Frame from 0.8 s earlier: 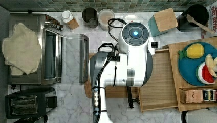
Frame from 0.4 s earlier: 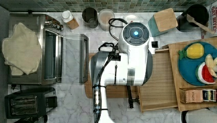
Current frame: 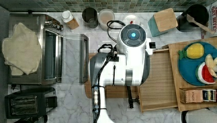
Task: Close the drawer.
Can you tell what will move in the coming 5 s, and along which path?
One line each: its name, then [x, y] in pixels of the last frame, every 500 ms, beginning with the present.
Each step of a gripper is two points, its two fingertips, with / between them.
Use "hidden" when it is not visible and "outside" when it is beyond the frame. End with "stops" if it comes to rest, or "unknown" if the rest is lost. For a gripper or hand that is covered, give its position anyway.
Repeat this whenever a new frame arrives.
wooden drawer with black handle: [156, 80] [156, 80] [156, 80] [156, 80] [156, 80] [157, 80] [158, 80] [160, 80] [165, 79] [179, 76] [188, 75]
gripper: [126, 59]/[124, 57] [124, 67]/[122, 66] [119, 74]/[116, 74] [115, 70]/[113, 70] [116, 69]/[114, 69] [118, 78]/[115, 78] [121, 79]/[118, 80] [129, 80]/[126, 81] [135, 78]/[132, 79] [151, 76]/[149, 77] [162, 75]/[159, 76]

